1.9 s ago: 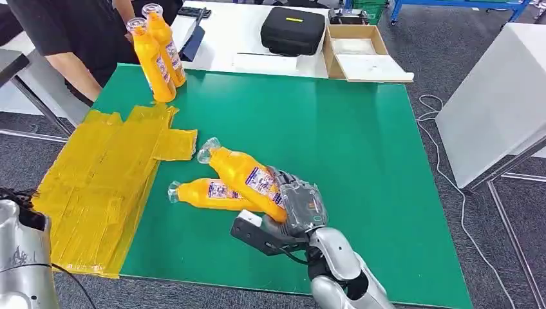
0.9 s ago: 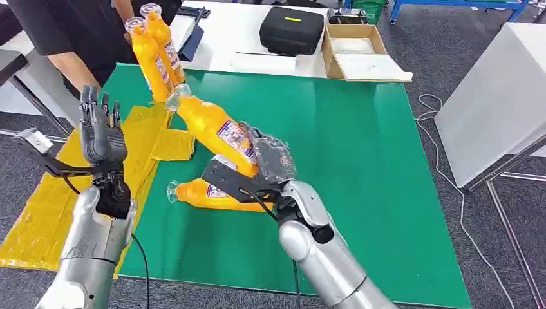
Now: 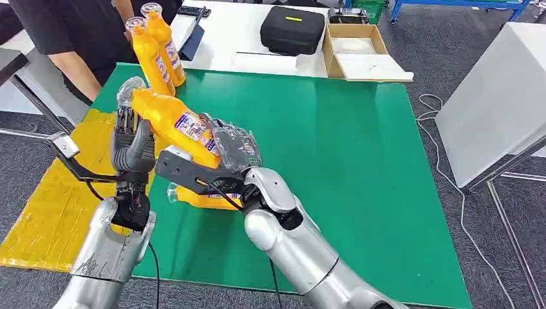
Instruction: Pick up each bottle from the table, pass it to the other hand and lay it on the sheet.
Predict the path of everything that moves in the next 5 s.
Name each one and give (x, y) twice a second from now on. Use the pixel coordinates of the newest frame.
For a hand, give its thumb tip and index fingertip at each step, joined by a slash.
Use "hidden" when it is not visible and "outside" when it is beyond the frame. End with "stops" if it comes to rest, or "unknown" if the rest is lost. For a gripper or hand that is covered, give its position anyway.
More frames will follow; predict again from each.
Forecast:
orange bottle with clear cap: (175, 125) (169, 131) (164, 139) (161, 136) (159, 133) (160, 134) (169, 131) (181, 133) (173, 136) (97, 121) (45, 110)
left robot hand: (144, 121)/(123, 99) (142, 128)/(128, 107) (150, 135)/(136, 106) (158, 135)/(150, 104) (157, 130)/(152, 104) (159, 125)/(156, 101) (165, 119)/(162, 97) (166, 113)/(165, 92) (154, 113)/(152, 93) (98, 104)/(83, 90) (70, 102)/(41, 82)
right robot hand: (194, 164)/(201, 114) (187, 168)/(195, 120) (183, 175)/(191, 127) (179, 171)/(188, 126) (175, 167)/(185, 124) (176, 169)/(186, 125) (185, 171)/(193, 121) (219, 152)/(238, 92) (280, 119)/(296, 58) (281, 124)/(297, 69) (268, 132)/(283, 83)

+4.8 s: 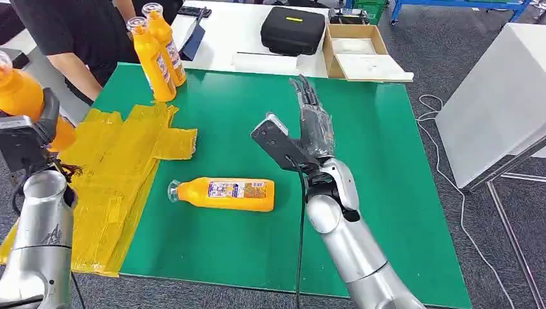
orange bottle with clear cap: (30, 102) (68, 121) (92, 139) (102, 161) (115, 178) (138, 171) (162, 153) (163, 143) (112, 92) (112, 51) (131, 43)
left robot hand: (49, 89)/(17, 79) (103, 121)/(77, 86) (132, 144)/(109, 100) (138, 166)/(121, 123) (148, 186)/(142, 143) (164, 191)/(158, 150) (178, 187)/(160, 147) (146, 171)/(117, 140) (51, 153)/(24, 131) (22, 156)/(6, 122) (27, 147)/(26, 110)
right robot hand: (275, 128)/(291, 79) (258, 138)/(271, 89) (238, 148)/(251, 98) (216, 164)/(232, 113) (203, 181)/(220, 123) (197, 192)/(215, 129) (193, 201)/(213, 134) (197, 209)/(213, 143) (218, 220)/(227, 165) (237, 223)/(244, 175) (245, 218)/(254, 176)
human hand: outside outside outside outside outside outside (96, 50)/(108, 57) (147, 125)/(125, 144) (100, 76)/(111, 95) (107, 48)/(124, 58) (121, 50)/(128, 54)

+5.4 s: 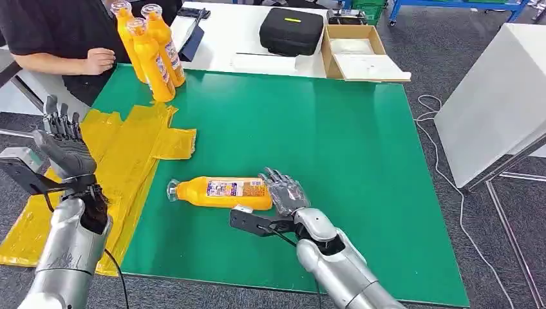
orange bottle with clear cap: (223, 194) (222, 193) (225, 192) (228, 190) (231, 190) (232, 173) (222, 138) (198, 113) (165, 122) (156, 130) (153, 136)
left robot hand: (38, 133)/(49, 96) (45, 128)/(57, 93) (49, 128)/(61, 93) (51, 127)/(64, 94) (52, 125)/(64, 92) (68, 128)/(74, 98) (106, 139)/(100, 112) (141, 154)/(129, 122) (155, 144)/(140, 122) (153, 140)/(140, 115) (150, 140)/(138, 107)
right robot hand: (251, 213)/(259, 174) (239, 211)/(244, 173) (239, 211)/(243, 175) (244, 211)/(245, 177) (248, 211)/(249, 179) (249, 196)/(251, 164) (243, 166)/(248, 131) (224, 148)/(229, 109) (199, 153)/(201, 116) (191, 160)/(193, 124) (188, 167)/(189, 131)

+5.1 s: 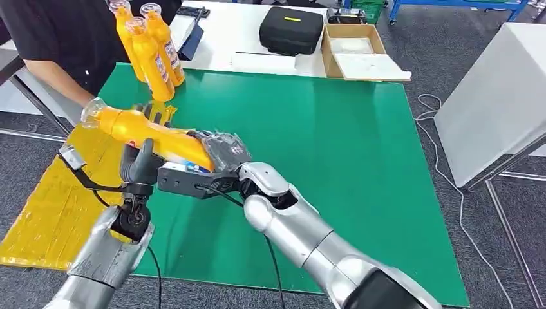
orange bottle with clear cap: (152, 137) (156, 145) (160, 150) (130, 133) (88, 109) (73, 104) (103, 146) (109, 172) (129, 190) (157, 168) (164, 154)
left robot hand: (149, 140)/(138, 106) (153, 143)/(145, 113) (156, 146)/(151, 119) (139, 130)/(117, 107) (114, 107)/(69, 93) (104, 106)/(41, 85) (135, 166)/(140, 127) (141, 188)/(147, 153) (157, 203)/(162, 159) (171, 207)/(178, 167) (127, 145)/(75, 119)
right robot hand: (187, 168)/(189, 132) (191, 177)/(192, 141) (194, 184)/(195, 147) (213, 172)/(220, 134) (240, 156)/(254, 117) (248, 154)/(263, 117) (252, 165)/(264, 129) (235, 161)/(246, 125) (228, 168)/(238, 131) (225, 169)/(236, 131) (236, 154)/(243, 118)
human hand: outside outside outside outside outside outside outside outside outside (113, 66)/(112, 75) (142, 118)/(120, 135)

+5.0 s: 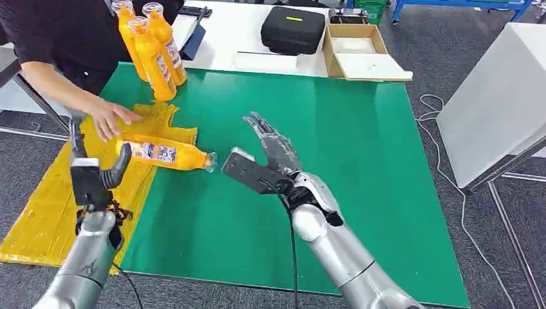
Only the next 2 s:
orange bottle with clear cap: (164, 154) (69, 103) (32, 70) (81, 65) (119, 61)
left robot hand: (127, 145)/(75, 119) (118, 115)/(108, 87) (126, 97)/(142, 68) (161, 99)/(178, 68) (189, 101)/(207, 68)
right robot hand: (236, 154)/(243, 118) (260, 140)/(269, 101) (288, 131)/(300, 89) (322, 128)/(337, 85) (349, 126)/(367, 82)
human hand: (142, 118)/(120, 135) (72, 80)/(60, 102) (43, 56)/(38, 79) (75, 54)/(75, 69) (101, 53)/(104, 61)

